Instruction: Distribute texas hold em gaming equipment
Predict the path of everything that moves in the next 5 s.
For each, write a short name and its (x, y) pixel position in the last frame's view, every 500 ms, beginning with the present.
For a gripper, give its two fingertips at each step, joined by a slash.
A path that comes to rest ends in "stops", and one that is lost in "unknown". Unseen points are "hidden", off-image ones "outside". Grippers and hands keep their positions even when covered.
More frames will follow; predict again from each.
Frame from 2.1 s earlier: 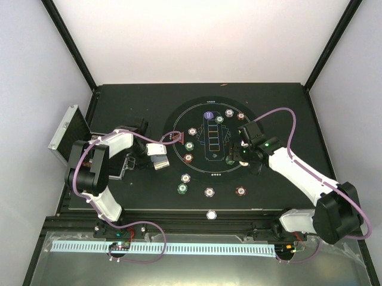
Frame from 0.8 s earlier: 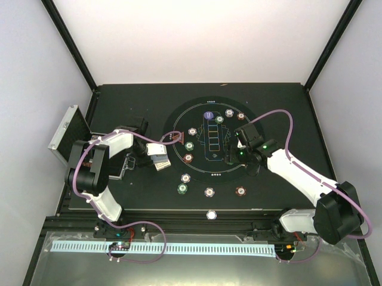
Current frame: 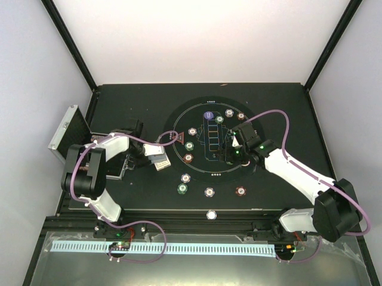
blue-backed playing card: (157, 156) (156, 155) (160, 154) (165, 156) (166, 157) (166, 157) (168, 157) (167, 158) (167, 159) stops
robot's left gripper: (148, 153)/(150, 166) (147, 153)/(149, 165) (152, 152)/(153, 165) (160, 151)/(159, 165) (160, 152)/(160, 166) (160, 151)/(160, 166) (162, 152)/(162, 166) (166, 148)/(164, 171) (168, 153)/(167, 170) (167, 153)/(166, 168) (164, 154)/(164, 169)
robot's right gripper: (216, 155)/(230, 156) (211, 153)/(225, 156) (194, 152)/(205, 155) (174, 155)/(182, 159) (172, 155)/(179, 159) (170, 155)/(177, 159) (166, 155)/(169, 158) (166, 156)/(168, 157) (165, 158)/(166, 159) stops

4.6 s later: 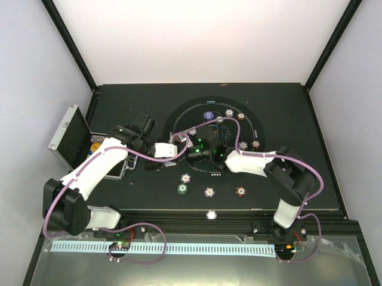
deck of playing cards: (165, 159) (163, 161) (162, 164) (163, 165) (163, 166) stops
blue-backed playing card: (166, 159) (164, 160) (164, 164) (164, 165) (165, 165) (165, 166) (164, 166) (164, 166) (164, 166) (165, 167) (168, 166)
robot's left gripper: (166, 154)/(166, 169) (163, 154)/(164, 170) (162, 158)/(162, 173) (163, 155)/(164, 175) (165, 158)/(165, 178) (165, 160)/(165, 175) stops
robot's right gripper: (164, 158)/(166, 159) (162, 159)/(166, 161) (165, 162)/(168, 163) (166, 163)/(168, 164) (167, 163)/(168, 164) (167, 164)/(168, 165) (166, 164)/(167, 165) (166, 164)/(167, 165) (164, 162)/(170, 166) (161, 164)/(167, 168) (166, 163)/(171, 166)

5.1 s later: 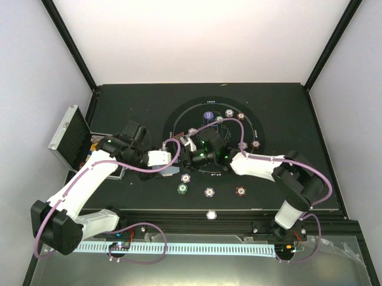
blue-backed playing card: (169, 166) (174, 164) (179, 162) (186, 155) (186, 142) (179, 129) (175, 128) stops
robot's left gripper: (162, 161)/(162, 177) (161, 160)/(162, 176) (160, 161)/(160, 176) (157, 159)/(158, 174) (155, 160)/(156, 175) (151, 161)/(152, 177) stops
robot's right gripper: (167, 163)/(172, 165) (173, 161)/(176, 162) (179, 159)/(179, 159) (186, 152)/(186, 152) (189, 140)/(189, 140) (177, 123)/(177, 123) (174, 124)/(179, 127) (183, 120)/(195, 124) (177, 158)/(187, 162) (164, 162)/(172, 166) (163, 163)/(166, 164)

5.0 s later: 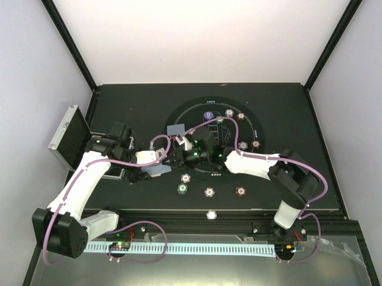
blue-backed playing card: (159, 166) (162, 166) (166, 165) (190, 137) (209, 113) (213, 107) stops
robot's right gripper: (163, 163)/(166, 164) (165, 162)/(167, 163) (172, 162)/(172, 162) (199, 135)/(199, 135) (219, 107)/(219, 107) (218, 102)/(219, 102) (219, 100)/(225, 106) (198, 126)/(208, 132) (171, 159)/(180, 162) (157, 164)/(166, 167) (160, 164)/(164, 166)

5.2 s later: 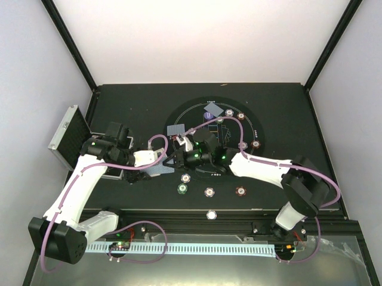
blue-backed playing card: (163, 166) (168, 164) (171, 164) (173, 166) (176, 168) (176, 169) (171, 164) (167, 164) (165, 166) stops
robot's right gripper: (164, 163)/(165, 164) (170, 162)/(170, 162) (172, 162)/(173, 162) (176, 164)/(177, 164) (178, 165)/(178, 165) (178, 167)/(178, 167) (172, 162)/(172, 162) (168, 162)/(168, 162) (166, 164)/(168, 164) (168, 169)/(172, 170) (169, 170)/(173, 172)

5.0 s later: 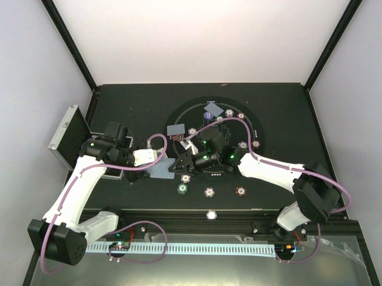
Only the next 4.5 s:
blue-backed playing card: (163, 168) (163, 168) (164, 168) (164, 168) (165, 168) (165, 171) (165, 175) (167, 178) (172, 184) (171, 187)
robot's right gripper: (169, 170)/(173, 172) (169, 173)/(173, 175) (170, 175)/(172, 176) (171, 176)/(171, 176) (172, 177)/(172, 177) (172, 179)/(172, 179) (174, 183)/(174, 183) (174, 184)/(174, 184) (183, 193)/(183, 193) (178, 192)/(179, 192)

